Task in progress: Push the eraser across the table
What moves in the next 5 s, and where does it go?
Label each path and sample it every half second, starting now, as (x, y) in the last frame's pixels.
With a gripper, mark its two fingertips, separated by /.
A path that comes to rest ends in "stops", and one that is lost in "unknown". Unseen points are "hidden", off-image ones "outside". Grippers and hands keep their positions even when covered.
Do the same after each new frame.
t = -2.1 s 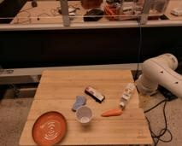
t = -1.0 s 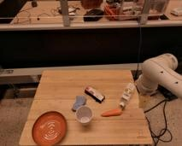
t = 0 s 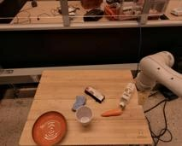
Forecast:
robot's right gripper: (141, 104)/(135, 85) (140, 103)/(134, 84) (138, 102)/(133, 83) (138, 101)/(132, 83) (136, 100)/(131, 82) (134, 99)/(129, 82) (133, 98)/(128, 81) (131, 98)/(127, 81) (129, 98)/(125, 81) (127, 98)/(124, 81) (126, 98)/(123, 82)

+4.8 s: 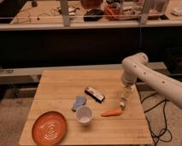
white spray bottle: (127, 95) (127, 95) (127, 95) (127, 95) (127, 95) (128, 94) (128, 93) (129, 91) (130, 89) stops
robot's right gripper: (126, 98)/(123, 82) (125, 98)/(122, 82) (124, 99)/(122, 83) (124, 99)/(121, 83) (123, 99)/(122, 84) (123, 100)/(121, 85) (122, 97)/(122, 89) (123, 94)/(123, 92) (121, 94)/(121, 92) (119, 94)/(119, 92) (115, 94)/(115, 92)

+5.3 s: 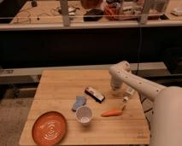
black and white eraser: (95, 94) (95, 94) (95, 94) (95, 94) (93, 96) (91, 97) (89, 97) (87, 97) (85, 98) (83, 99) (80, 99)
blue sponge: (79, 103) (79, 103) (79, 103) (79, 103) (79, 103) (79, 103) (79, 104) (77, 105) (76, 106) (75, 108) (74, 109)
robot's right gripper: (114, 94)/(114, 92) (110, 93)/(110, 92) (106, 93)/(106, 91) (101, 92)/(101, 91) (99, 93)/(99, 92) (96, 94)/(95, 92) (94, 94)/(93, 93) (92, 94)/(91, 93) (90, 96)/(89, 94) (87, 96)/(86, 95) (86, 96)/(85, 95)

